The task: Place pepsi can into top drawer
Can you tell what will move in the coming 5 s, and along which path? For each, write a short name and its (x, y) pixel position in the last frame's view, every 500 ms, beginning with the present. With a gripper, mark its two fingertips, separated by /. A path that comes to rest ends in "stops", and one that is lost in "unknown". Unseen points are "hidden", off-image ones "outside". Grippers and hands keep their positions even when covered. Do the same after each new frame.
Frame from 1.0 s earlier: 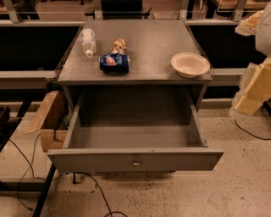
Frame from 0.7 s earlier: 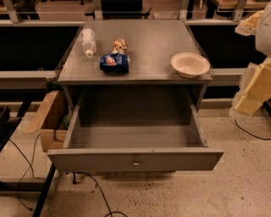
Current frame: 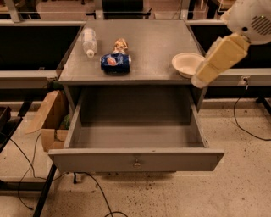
robot gripper with yellow fingers: (196, 83)/(222, 19) (155, 54)/(190, 16) (138, 43)/(179, 19) (133, 41)/(178, 25) (120, 43)/(168, 32) (102, 48)/(153, 39) (94, 50)/(148, 42) (89, 54)/(142, 49) (83, 58)/(134, 60) (89, 60)/(136, 66) (95, 61)/(138, 72)

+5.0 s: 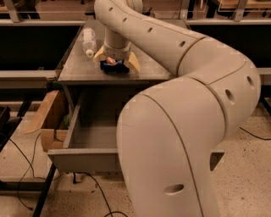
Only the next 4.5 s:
blue pepsi can: (115, 63) (116, 63) (119, 60) (124, 57) (133, 57) (139, 72) (142, 92) (144, 114) (146, 136) (152, 132)
robot gripper with yellow fingers: (95, 61)/(138, 72) (97, 61)/(136, 71) (100, 58)/(137, 67) (105, 56)/(143, 63) (113, 57)/(152, 62) (120, 74)/(159, 75) (124, 94)/(162, 93) (125, 115)/(163, 115) (127, 136)/(165, 136) (134, 130)/(171, 135)

